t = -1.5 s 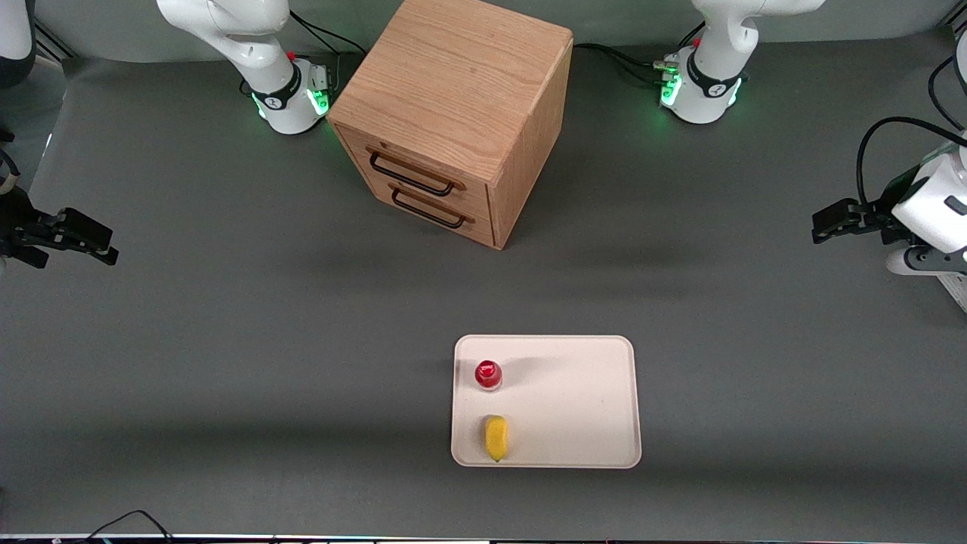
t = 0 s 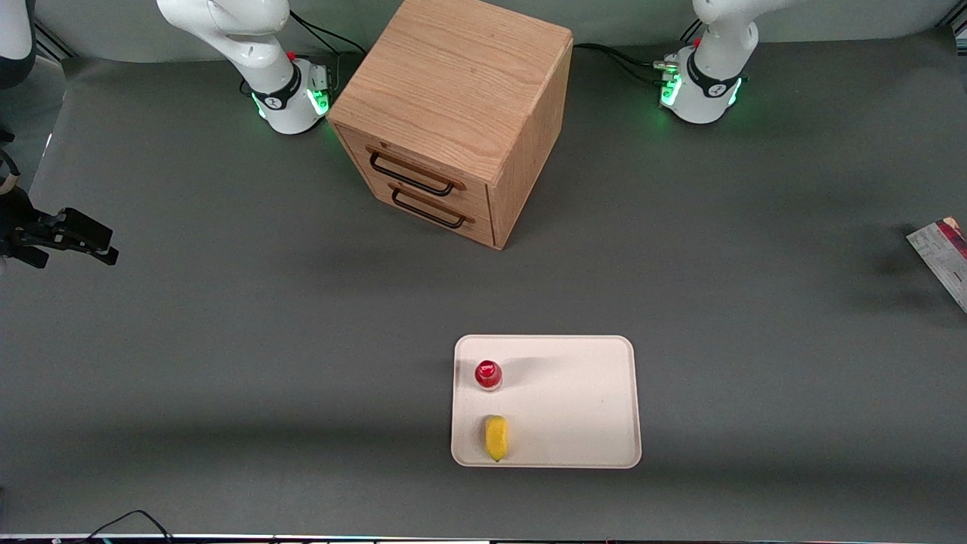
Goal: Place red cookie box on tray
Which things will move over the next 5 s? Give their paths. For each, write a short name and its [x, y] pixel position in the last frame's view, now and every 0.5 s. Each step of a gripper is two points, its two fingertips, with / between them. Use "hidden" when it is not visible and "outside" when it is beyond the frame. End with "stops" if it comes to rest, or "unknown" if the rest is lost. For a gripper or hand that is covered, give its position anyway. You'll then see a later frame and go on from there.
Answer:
red cookie box: [961, 274] [961, 274] [961, 274] [963, 275] [965, 289] [923, 332] [776, 345] [682, 350] [654, 366] [639, 385] [624, 403]
gripper: outside outside outside outside outside [942, 344]/[946, 344] [765, 359]/[768, 359] [679, 360]/[682, 360] [626, 380]/[629, 380] [620, 403]/[623, 404] [619, 410]/[624, 410]

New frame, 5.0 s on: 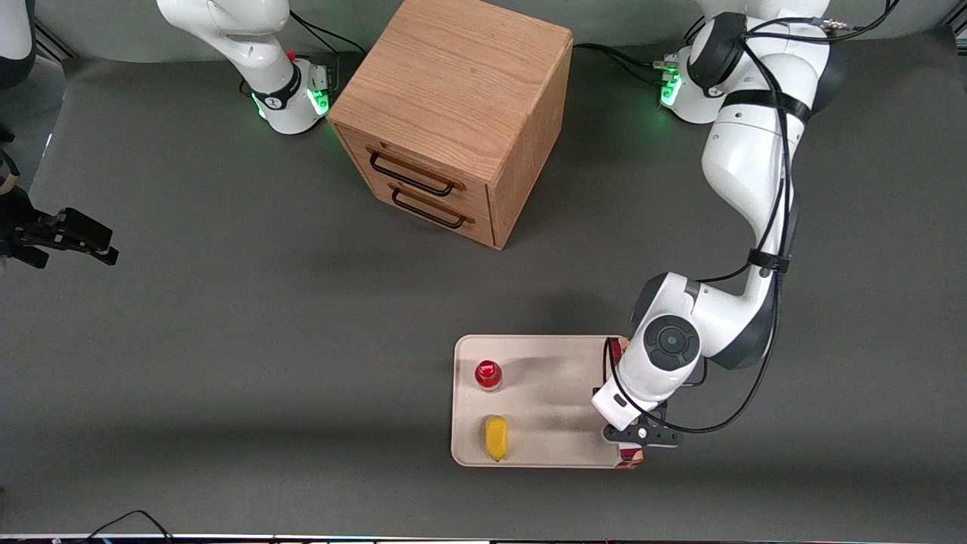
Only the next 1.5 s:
gripper: [619, 410]/[623, 410] [624, 412]/[665, 413] [724, 381]/[783, 387] [822, 287]/[888, 291]

